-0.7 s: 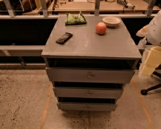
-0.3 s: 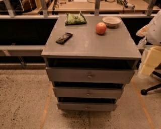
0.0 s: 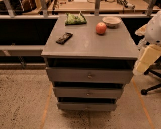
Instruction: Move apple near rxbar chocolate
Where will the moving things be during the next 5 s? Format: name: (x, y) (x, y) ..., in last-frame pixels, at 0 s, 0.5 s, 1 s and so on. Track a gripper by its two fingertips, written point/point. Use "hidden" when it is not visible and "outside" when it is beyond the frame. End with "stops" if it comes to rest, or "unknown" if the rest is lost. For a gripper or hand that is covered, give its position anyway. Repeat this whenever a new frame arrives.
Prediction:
robot gripper with yellow fingers: (137, 73)/(136, 34) (128, 65)/(135, 34) (123, 61)/(132, 33) (118, 57)/(129, 32) (112, 51)/(126, 29) (108, 45)/(124, 27) (106, 39)/(123, 24) (103, 35)/(120, 22) (98, 34)/(115, 24) (93, 33)/(108, 24) (91, 31)/(104, 24)

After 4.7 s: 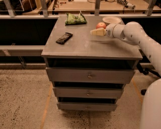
red apple: (101, 28) (99, 28) (98, 28) (94, 28) (86, 30) (78, 31) (74, 33) (74, 35) stops
robot gripper with yellow fingers: (91, 33)/(107, 24) (91, 31)/(103, 24) (91, 29)/(100, 24) (88, 29)/(95, 24) (81, 31)/(87, 26) (73, 32)/(78, 27) (70, 34)/(75, 29) (70, 36)/(74, 30) (70, 38)/(79, 27) (79, 35)/(94, 22) (89, 32)/(103, 19)

